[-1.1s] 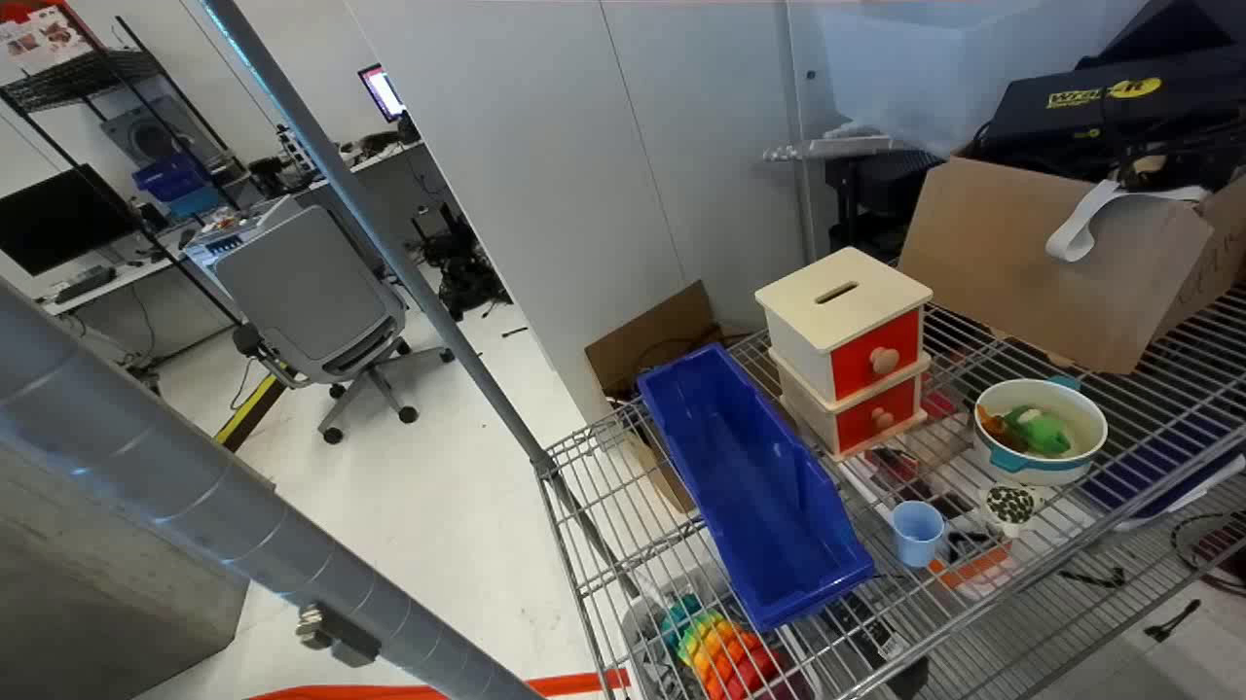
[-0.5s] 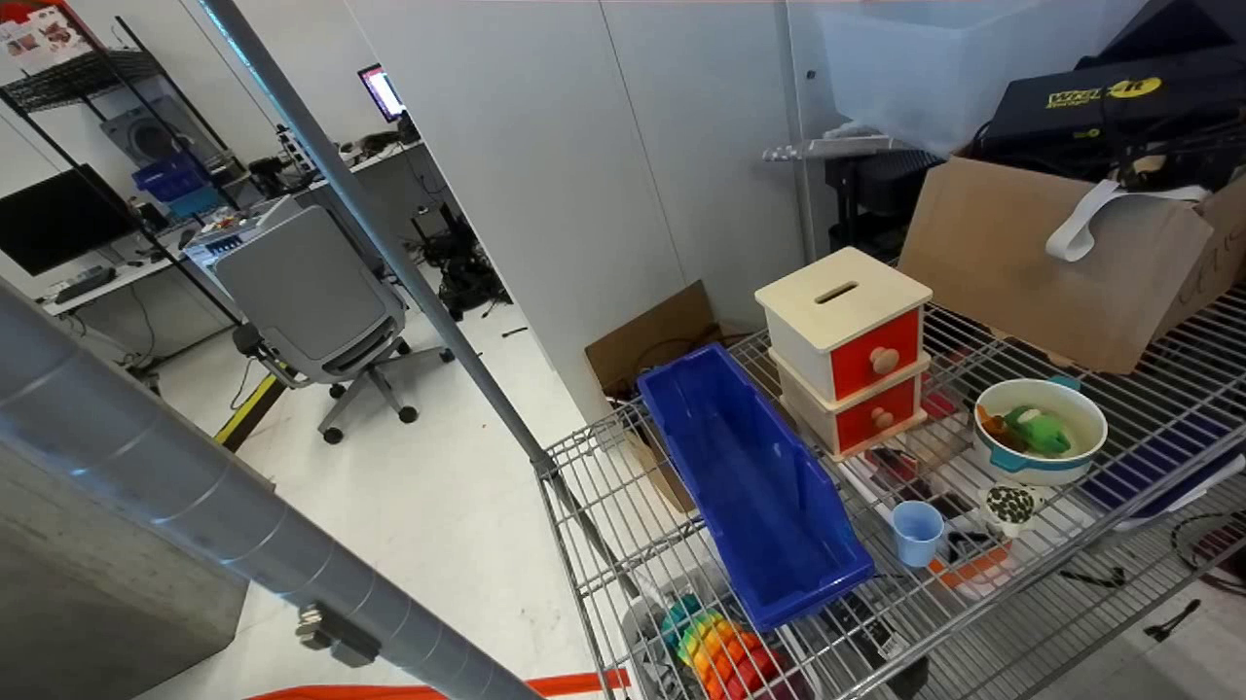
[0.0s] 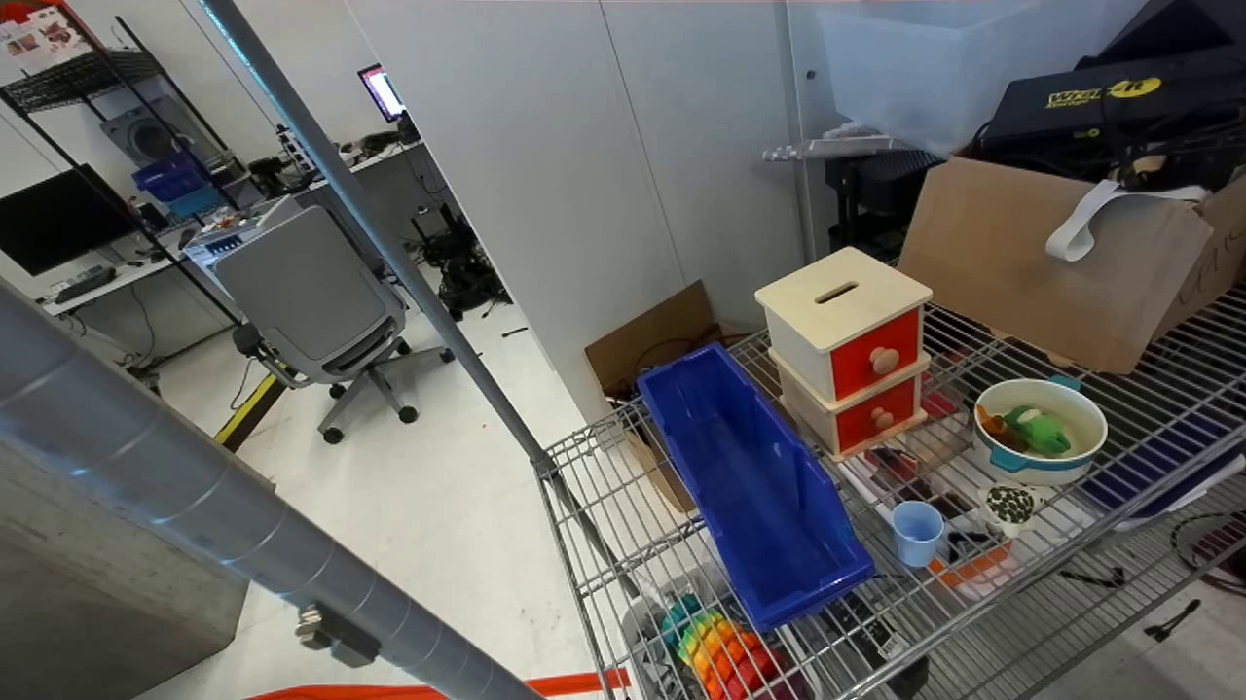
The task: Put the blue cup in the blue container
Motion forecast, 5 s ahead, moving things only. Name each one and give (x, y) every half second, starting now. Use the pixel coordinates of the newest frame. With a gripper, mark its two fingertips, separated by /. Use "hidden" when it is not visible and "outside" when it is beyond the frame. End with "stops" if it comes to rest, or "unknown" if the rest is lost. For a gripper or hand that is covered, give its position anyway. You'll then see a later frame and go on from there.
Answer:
gripper: outside outside outside outside (1144, 428)/(1053, 495) (994, 459)/(924, 514) (953, 450)/(889, 494) (968, 486)/(907, 529) (969, 509)/(909, 554) (946, 509)/(900, 546) (916, 511)/(891, 532)

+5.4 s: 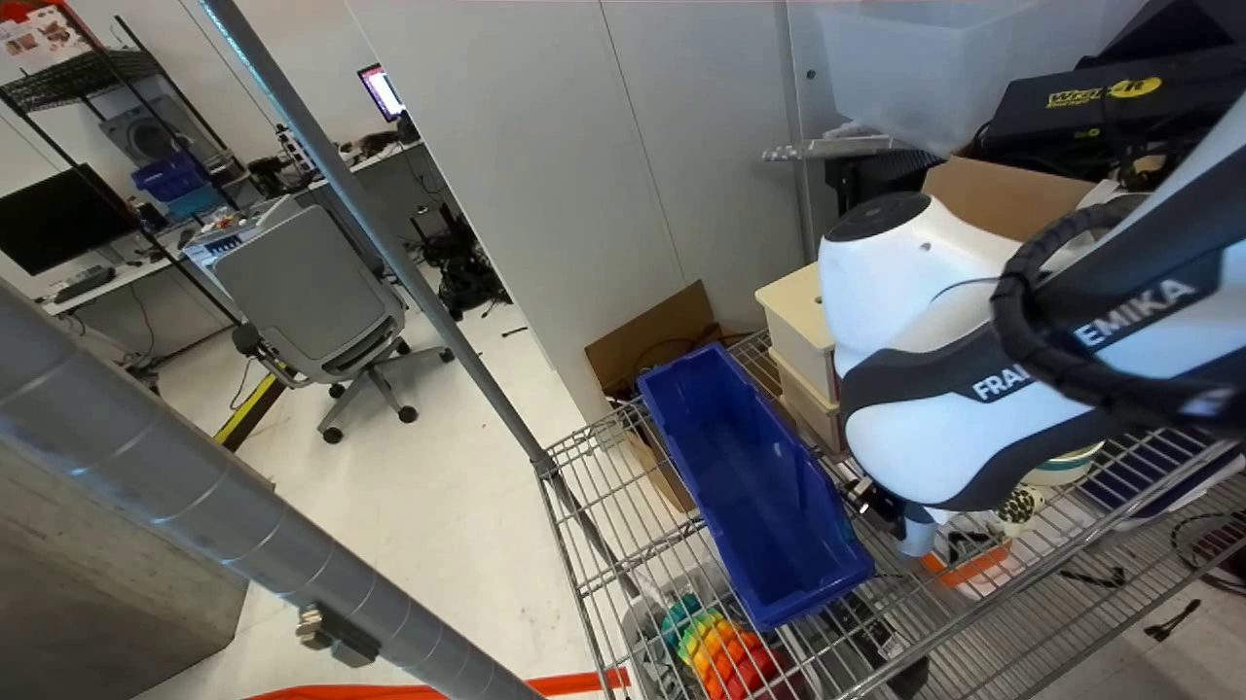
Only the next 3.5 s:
light blue cup: (913, 523) hidden (551, 537) (549, 517) hidden hidden hidden hidden
gripper: (926, 509)/(898, 530) (927, 510)/(895, 542) (814, 491)/(786, 526) (811, 470)/(787, 498) (820, 516)/(796, 542) (823, 534)/(799, 561) (814, 521)/(782, 556) (812, 510)/(757, 567)

